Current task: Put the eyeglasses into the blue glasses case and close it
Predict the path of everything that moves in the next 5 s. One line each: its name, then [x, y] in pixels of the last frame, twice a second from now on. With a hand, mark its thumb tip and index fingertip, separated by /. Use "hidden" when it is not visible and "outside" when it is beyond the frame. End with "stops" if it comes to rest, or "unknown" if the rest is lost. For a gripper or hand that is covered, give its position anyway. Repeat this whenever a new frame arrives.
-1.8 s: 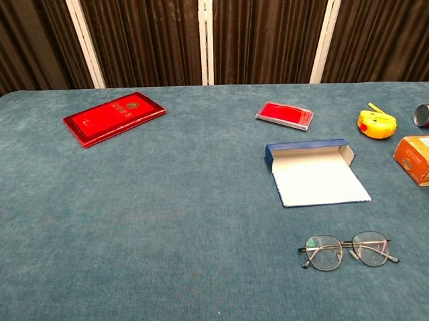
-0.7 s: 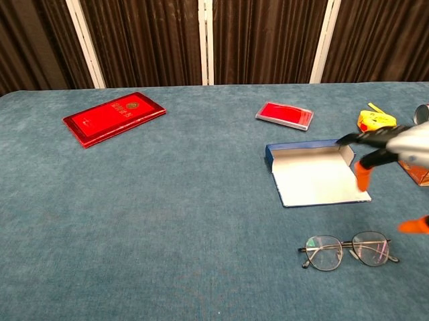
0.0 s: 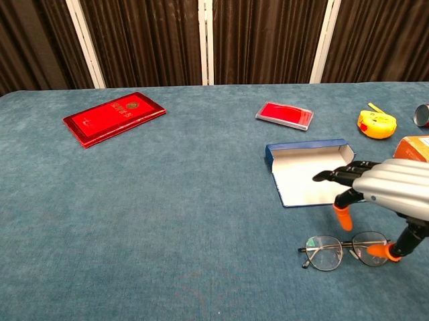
wire-rimmed eyeglasses: [348, 251] [348, 251] [346, 250] [345, 245] [345, 220] [334, 174] [328, 165] [325, 156] [321, 154] [316, 158] [314, 160]
five-fingered robot hand: [368, 250]/[349, 229] [359, 258]/[344, 241] [353, 255]/[345, 243] [348, 247]/[347, 240] [344, 219]/[346, 214] [335, 175]/[338, 172] [326, 164]/[329, 161] [322, 154]/[325, 151] [318, 151]/[321, 148] [317, 153]/[312, 141] [320, 155]/[299, 109]

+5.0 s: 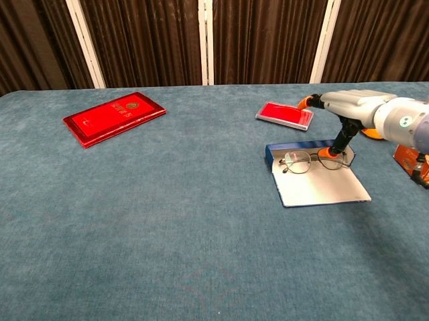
wire-rimmed eyeglasses: [314, 160] [314, 160] [314, 160] [314, 160] [312, 158] [309, 156] [304, 150] [303, 149] [302, 156] [307, 186] [312, 203]
blue glasses case: [315, 173] [315, 173] [315, 173] [315, 173] [313, 169] [310, 165] [304, 155] [302, 153] [304, 159] [314, 180] [317, 198]
five-fingered robot hand: [319, 153]/[299, 108] [339, 181]/[301, 126] [346, 198]/[315, 163] [340, 204]/[312, 174] [336, 200]/[313, 177] [331, 194]/[315, 178] [324, 175]/[312, 163] [321, 163]/[312, 153] [324, 168]/[317, 157] [341, 170]/[333, 160] [348, 184]/[338, 175]

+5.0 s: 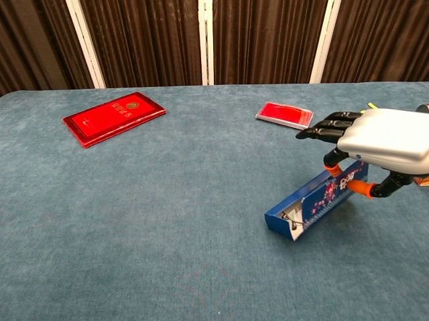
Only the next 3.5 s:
blue glasses case: [317, 199] [316, 206] [315, 207] [315, 207] [315, 207] [319, 209] stops
five-fingered robot hand: [348, 185]/[339, 177] [339, 185]/[329, 178] [336, 193]/[277, 150] [354, 220]/[282, 177] [344, 223]/[291, 196] [341, 223]/[281, 187] [368, 206]/[297, 149] outside

